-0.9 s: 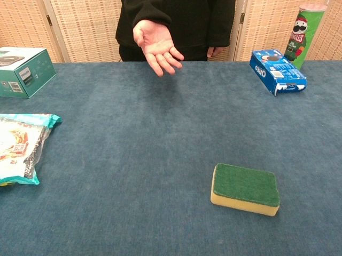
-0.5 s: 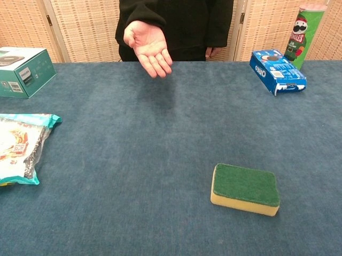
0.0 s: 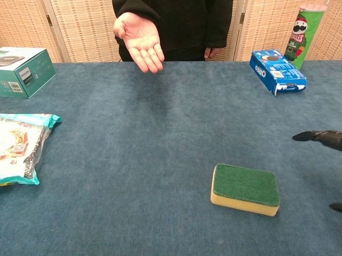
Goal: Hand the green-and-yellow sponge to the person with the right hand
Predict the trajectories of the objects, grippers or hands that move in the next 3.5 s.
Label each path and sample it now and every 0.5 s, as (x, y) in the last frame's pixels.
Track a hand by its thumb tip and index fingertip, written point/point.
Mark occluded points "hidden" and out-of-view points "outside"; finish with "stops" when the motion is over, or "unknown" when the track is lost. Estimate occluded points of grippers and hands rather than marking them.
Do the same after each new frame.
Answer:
green-and-yellow sponge: (245, 189) (245, 189) (242, 167) (234, 111) (211, 52) (186, 56) (174, 68) (167, 71)
robot hand: (329, 205)/(292, 138) (274, 217)/(245, 155) (265, 185)/(242, 142) (252, 124)/(236, 93) (226, 65)/(217, 38) (205, 60)/(199, 23) (251, 84)/(239, 26) (319, 122)/(296, 57)
human hand on the left: (121, 37)/(145, 72) (125, 37)/(150, 73) (125, 40)/(149, 76) (137, 43)/(165, 78) (160, 41)/(189, 77) (170, 42)/(187, 79) (154, 57)/(171, 89) (135, 61)/(162, 93)
human hand on the right: (206, 58)/(210, 57) (207, 56)/(211, 55) (207, 56)/(211, 55) (208, 56)/(212, 55) outside outside (213, 53)/(217, 54) (213, 53)/(216, 54)

